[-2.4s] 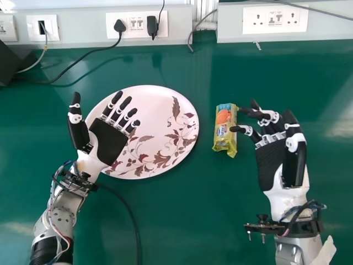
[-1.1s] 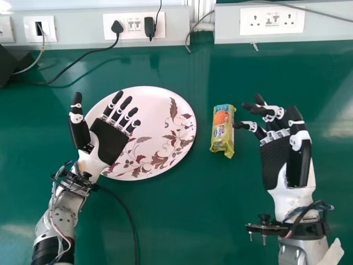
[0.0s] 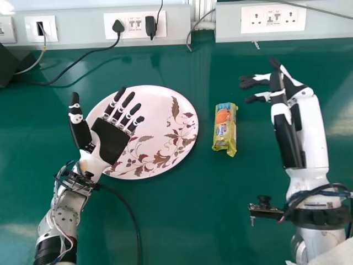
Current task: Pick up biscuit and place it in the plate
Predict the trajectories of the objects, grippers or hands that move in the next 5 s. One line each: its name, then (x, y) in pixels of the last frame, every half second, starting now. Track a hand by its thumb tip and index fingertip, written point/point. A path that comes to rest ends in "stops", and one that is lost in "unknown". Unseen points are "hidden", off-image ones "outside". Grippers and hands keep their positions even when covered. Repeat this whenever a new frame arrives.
right robot hand: (275, 73)/(272, 60) (271, 69)/(272, 53) (266, 62)/(274, 41) (260, 58)/(274, 34) (251, 59)/(268, 33) (237, 67)/(255, 39) (222, 75)/(243, 45) (211, 79)/(234, 47) (207, 85)/(235, 45) (206, 92)/(239, 50) (203, 100)/(237, 57)

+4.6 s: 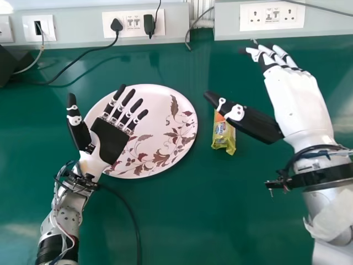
left robot hand: (71, 95)/(124, 86) (71, 94)/(124, 85) (71, 93)/(124, 84) (71, 93)/(124, 83) (73, 93)/(126, 84) (74, 93)/(127, 85) (75, 93)/(128, 85) (77, 93)/(129, 85) (78, 92)/(130, 85) stops
right robot hand: (206, 94)/(239, 51) (203, 100)/(238, 58) (205, 103)/(239, 64) (205, 105)/(239, 69) (206, 104)/(242, 73) (207, 104)/(244, 77) (209, 106)/(247, 82) (210, 110)/(248, 89) (209, 112)/(246, 91) (208, 112)/(245, 93) (204, 114)/(238, 96)

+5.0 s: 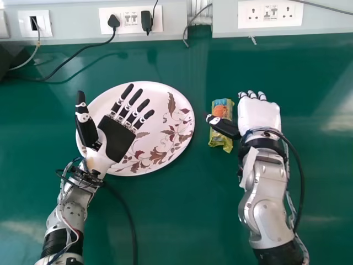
yellow biscuit packet: (223, 125) (224, 125) (225, 124) (225, 124) (226, 123) (227, 122) (228, 122) (229, 122) (230, 121) (231, 121) (233, 120)
right robot hand: (204, 114)/(238, 96) (205, 119)/(235, 100) (209, 121)/(239, 103) (211, 121)/(242, 105) (211, 120)/(242, 104) (211, 119)/(242, 104) (211, 119)/(243, 104) (212, 118)/(243, 105) (214, 117)/(243, 106) (216, 116)/(243, 108) (221, 113)/(244, 108)

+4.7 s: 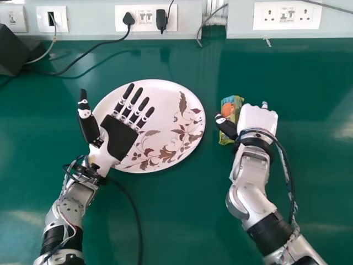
yellow biscuit packet: (231, 120) (234, 119) (234, 120) (234, 121) (233, 121) (232, 120) (231, 119) (232, 115) (232, 112) (229, 108) (224, 104)
right robot hand: (217, 115)/(243, 108) (224, 111)/(245, 107) (226, 110)/(245, 107) (226, 109)/(246, 108) (226, 109)/(246, 107) (225, 108)/(245, 106) (224, 105)/(245, 103) (225, 101)/(245, 99) (224, 97)/(245, 96) (221, 93)/(242, 92) (215, 90)/(236, 88)

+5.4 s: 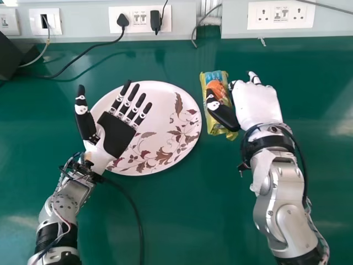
yellow biscuit packet: (218, 104) (211, 104) (205, 102) (197, 103) (188, 103) (180, 104) (177, 106) (175, 109) (172, 112) (167, 112) (162, 114)
right robot hand: (209, 90)/(230, 87) (202, 89)/(223, 87) (196, 86)/(217, 83) (188, 88)/(208, 84) (179, 89)/(198, 85) (171, 90)/(190, 86) (169, 92)/(187, 88) (167, 97)/(184, 91) (164, 100)/(181, 94) (159, 103)/(176, 95) (154, 108)/(168, 97)

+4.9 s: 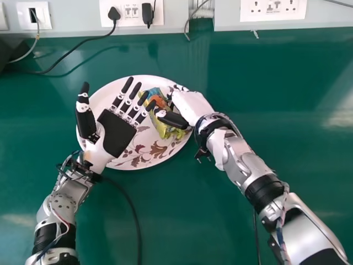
yellow biscuit packet: (162, 114) (159, 115) (156, 116) (155, 116) (155, 116) (154, 116) (154, 116) (154, 116) (153, 115) (151, 118) (148, 120)
left robot hand: (86, 83)/(131, 78) (86, 83)/(132, 78) (86, 83)/(132, 78) (86, 82)/(132, 78) (85, 82)/(132, 78) (85, 83)/(132, 78) (85, 84)/(132, 79) (86, 86)/(134, 81) (86, 87)/(135, 82) (83, 88)/(135, 83) (79, 89)/(135, 83)
right robot hand: (155, 108)/(169, 97) (151, 111)/(165, 98) (148, 114)/(161, 100) (146, 115)/(159, 100) (146, 116)/(159, 100) (146, 116)/(158, 100) (145, 115)/(157, 100) (145, 115)/(157, 99) (145, 115)/(157, 99) (145, 115)/(154, 99) (145, 116)/(151, 99)

